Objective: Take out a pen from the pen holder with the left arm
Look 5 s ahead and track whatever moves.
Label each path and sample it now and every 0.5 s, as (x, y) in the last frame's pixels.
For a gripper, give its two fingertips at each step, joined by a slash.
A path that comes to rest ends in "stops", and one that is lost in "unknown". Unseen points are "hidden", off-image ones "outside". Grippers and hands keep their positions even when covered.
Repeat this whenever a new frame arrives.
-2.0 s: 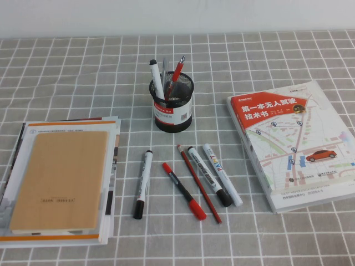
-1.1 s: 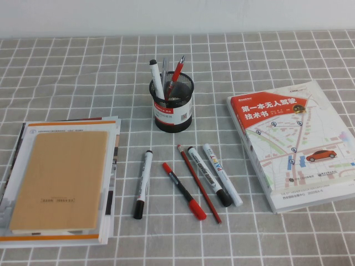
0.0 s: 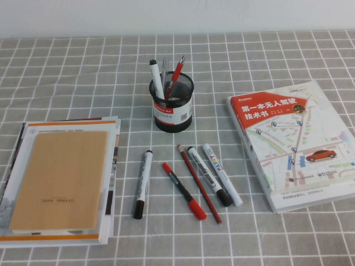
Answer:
black robot gripper: outside outside outside outside outside outside outside (62, 130)/(70, 158) (104, 78)/(110, 90) (124, 64)/(132, 77) (122, 59)/(131, 69)

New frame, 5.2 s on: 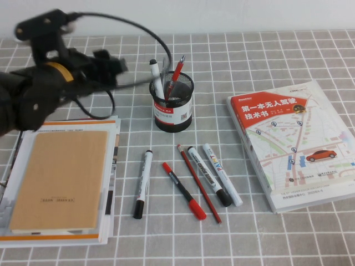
white marker with black cap: (159, 90) (159, 90) (159, 90) (160, 91) (160, 91) (160, 87) (157, 70) (139, 84) (127, 154) (122, 187) (123, 182)
black robot gripper: (115, 59)/(125, 68) (125, 72)/(134, 80) (136, 80)/(144, 88) (149, 69)/(156, 76) (155, 62)/(161, 69) (153, 58)/(160, 63) (153, 40)/(160, 45) (130, 46)/(135, 53) (122, 109)/(127, 116) (125, 145)/(131, 150) (130, 141)/(138, 143)

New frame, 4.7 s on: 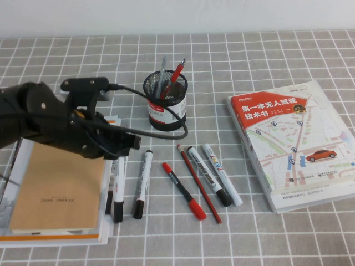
white marker with black cap: (120, 186) (125, 180) (130, 179) (124, 180) stops
black robot gripper: (125, 145)/(132, 149) (133, 138)/(141, 140) (139, 134)/(144, 141) (86, 90)/(94, 99) (29, 139)/(38, 193) outside outside outside outside outside outside

